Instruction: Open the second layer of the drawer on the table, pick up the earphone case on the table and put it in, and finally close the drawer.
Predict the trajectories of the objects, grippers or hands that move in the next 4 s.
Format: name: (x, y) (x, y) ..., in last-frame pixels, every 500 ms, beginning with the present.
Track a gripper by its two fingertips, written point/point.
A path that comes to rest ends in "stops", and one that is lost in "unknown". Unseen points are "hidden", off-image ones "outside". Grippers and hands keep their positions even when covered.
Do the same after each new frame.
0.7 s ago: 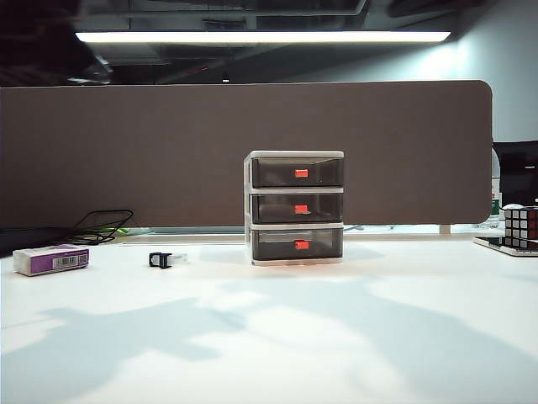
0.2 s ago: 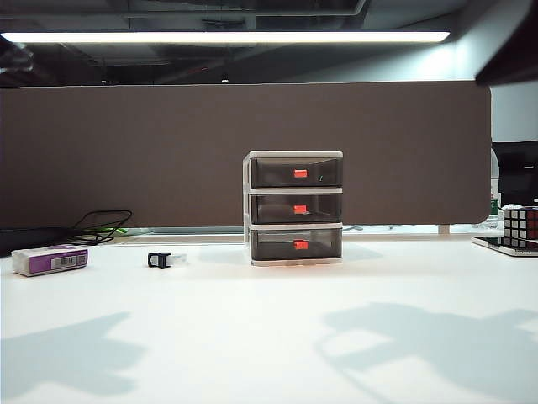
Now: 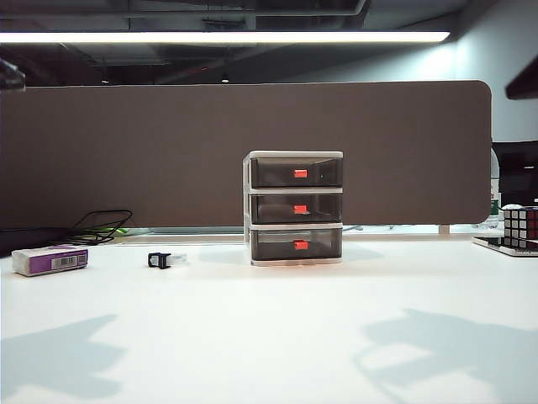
robot's left gripper: (12, 76)/(13, 76) (9, 111)/(11, 111) outside outside outside outside outside stops
robot's right gripper: (515, 91)/(515, 91) outside outside outside outside outside stops

